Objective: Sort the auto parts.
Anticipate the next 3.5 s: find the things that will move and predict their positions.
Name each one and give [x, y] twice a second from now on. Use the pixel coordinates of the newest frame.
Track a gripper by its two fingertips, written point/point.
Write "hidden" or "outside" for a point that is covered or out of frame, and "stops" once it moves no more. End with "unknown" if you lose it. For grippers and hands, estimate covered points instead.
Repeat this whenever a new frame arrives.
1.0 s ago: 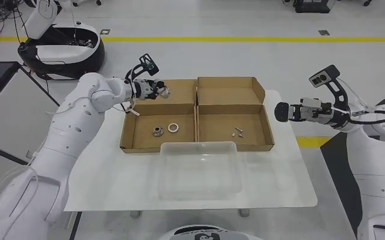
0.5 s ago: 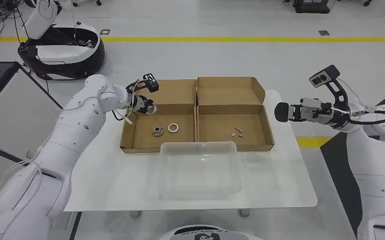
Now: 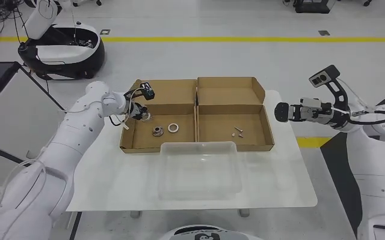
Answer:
white ring: [145, 116] [143, 127] [144, 133] [147, 134] stops
robot's left gripper: [144, 114]/[144, 114] [142, 125]/[142, 125] [143, 130]/[143, 130] [141, 121]/[149, 137] [146, 96]/[160, 122] [164, 83]/[175, 123] [161, 100]/[168, 155] [161, 100]/[168, 155]

